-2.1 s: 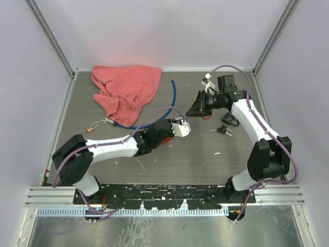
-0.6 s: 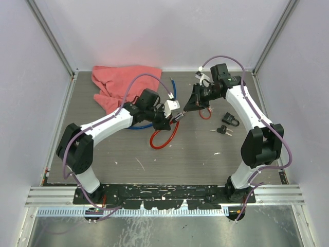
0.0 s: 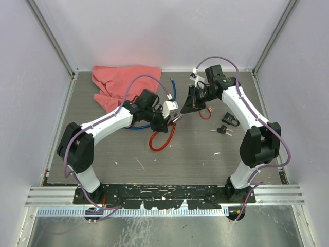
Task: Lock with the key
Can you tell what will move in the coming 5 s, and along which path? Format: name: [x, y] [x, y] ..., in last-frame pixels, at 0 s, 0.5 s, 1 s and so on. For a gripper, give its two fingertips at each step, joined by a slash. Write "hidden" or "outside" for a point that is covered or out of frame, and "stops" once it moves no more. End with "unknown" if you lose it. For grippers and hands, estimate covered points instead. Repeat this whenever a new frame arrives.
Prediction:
red cable lock: [164, 134] [167, 131] [166, 132] [170, 140] [169, 142] [167, 142] [162, 138] [157, 138] [155, 145] stops
small silver keys: [181, 115] [181, 109] [180, 110] [184, 114] [183, 116] [183, 119] [183, 120] [184, 124] hidden hidden hidden
robot's left gripper: [168, 130]/[168, 131] [171, 128]/[172, 129] [170, 129]/[170, 130] [169, 129]/[169, 130] [167, 131]/[167, 132] [164, 130]/[165, 131] [160, 122]/[161, 124] [160, 127]/[160, 128] [159, 131]/[159, 133] stops
robot's right gripper: [181, 113]/[182, 113] [181, 106]/[182, 106] [180, 106]/[180, 106] [176, 105]/[176, 105] [181, 103]/[181, 97] [189, 118]/[188, 111] [189, 115]/[188, 105] [188, 120]/[187, 109] [188, 132]/[186, 124] [186, 132]/[185, 125] [182, 134]/[182, 131]

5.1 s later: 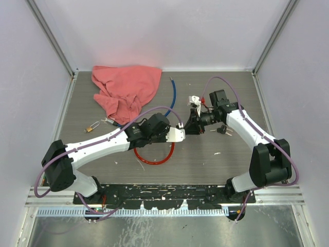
red cable lock: [154, 146] [153, 147] [157, 145] [163, 145] [159, 144] [162, 145] [161, 144] [152, 147] [166, 147] [183, 141] [197, 139]
small silver keys: hidden hidden [182, 130] [185, 130] hidden hidden [188, 132] [181, 135] [190, 127] [208, 119] [213, 121]
robot's left gripper: [159, 131]/[159, 133] [158, 134]/[159, 135] [161, 133]/[161, 135] [163, 134]/[164, 136] [159, 131]/[160, 133] [162, 134]/[163, 135] [162, 132]/[162, 134] [152, 134]/[152, 136] [153, 141]/[153, 142] [171, 133]/[172, 134] [184, 133]/[185, 133]
robot's right gripper: [181, 134]/[181, 132] [181, 134]/[181, 133] [183, 128]/[183, 128] [185, 126]/[185, 126] [184, 131]/[184, 131] [186, 129]/[186, 129] [185, 126]/[185, 126] [183, 133]/[183, 132] [193, 121]/[193, 121] [208, 116]/[208, 116] [214, 117]/[214, 117]

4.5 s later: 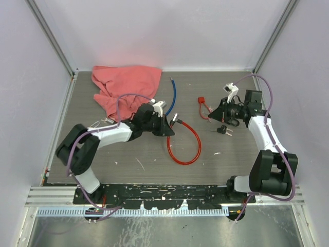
red cable lock: [184, 140] [198, 139] [205, 141] stops
small silver keys: [210, 119] [213, 121] [210, 129] [208, 134] [205, 141] [204, 144] stops
robot's left gripper: [172, 133]/[173, 133] [185, 133]/[186, 133] [189, 137]/[193, 136] [171, 131]/[181, 133] [138, 136]/[153, 140] [129, 135]/[145, 134] [111, 129]/[125, 120] [90, 125]/[99, 115] [87, 133]/[94, 125] [86, 135]/[92, 127] [86, 131]/[91, 126]
robot's right gripper: [209, 115]/[209, 115] [214, 117]/[214, 117] [208, 124]/[208, 124] [206, 132]/[206, 132] [202, 137]/[204, 134] [201, 126]/[205, 119] [196, 124]/[200, 116] [195, 124]/[198, 117] [193, 126]/[197, 119] stops

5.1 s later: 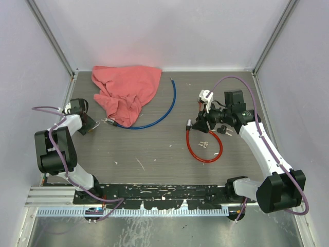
brass padlock: [93, 127] [93, 126] [93, 125] [93, 125] [93, 125] [93, 125] [93, 125] [93, 124] [98, 121] [119, 125] [149, 142]
robot's left gripper: [86, 131]/[91, 126] [86, 131]/[91, 126] [87, 128]/[94, 124] [81, 120]/[93, 119] [83, 125]/[95, 126] [90, 128]/[97, 128] [89, 130]/[97, 130] [91, 129]/[95, 129] [94, 123]/[98, 123] [119, 130]/[123, 131] [145, 145]/[148, 148]
robot's right gripper: [192, 127]/[196, 120] [192, 127]/[196, 120] [192, 127]/[195, 120] [192, 128]/[195, 121] [192, 128]/[195, 121] [192, 128]/[195, 121] [192, 128]/[195, 121] [192, 128]/[195, 121] [190, 129]/[193, 122] [188, 137]/[191, 120] [182, 145]/[180, 127]

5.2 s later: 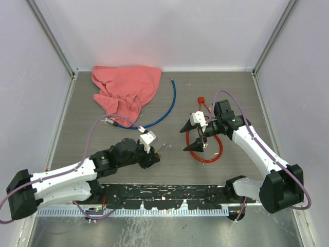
brass padlock: [161, 151] [169, 148] [173, 152] [174, 152] [174, 153] [173, 153] [172, 150] [171, 145] [170, 142] stops
robot's left gripper: [156, 154]/[158, 157] [164, 152]/[166, 156] [168, 155]/[170, 159] [168, 155]/[171, 159] [168, 155]/[171, 159] [166, 150]/[171, 160] [157, 146]/[167, 162] [160, 141]/[170, 157] [165, 142]/[170, 151] [166, 143]/[168, 147] [167, 143]/[168, 145]
robot's right gripper: [184, 149]/[180, 132] [184, 150]/[181, 135] [182, 152]/[178, 140] [180, 152]/[178, 147] [179, 151]/[178, 149] [178, 150]/[178, 150] [178, 147]/[178, 147] [178, 141]/[178, 141] [177, 138]/[177, 138] stops

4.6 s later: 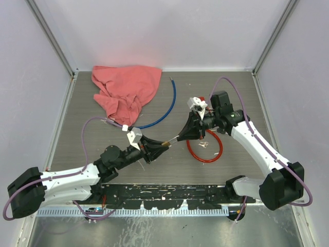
robot's left gripper: [167, 143]/[168, 145] [167, 143]/[168, 145] [167, 144]/[168, 146] [168, 143]/[168, 145] [166, 144]/[166, 145] [164, 143]/[165, 144] [159, 132]/[162, 137] [147, 136]/[154, 139] [148, 139]/[155, 139] [154, 144]/[164, 147] [146, 146]/[160, 151]

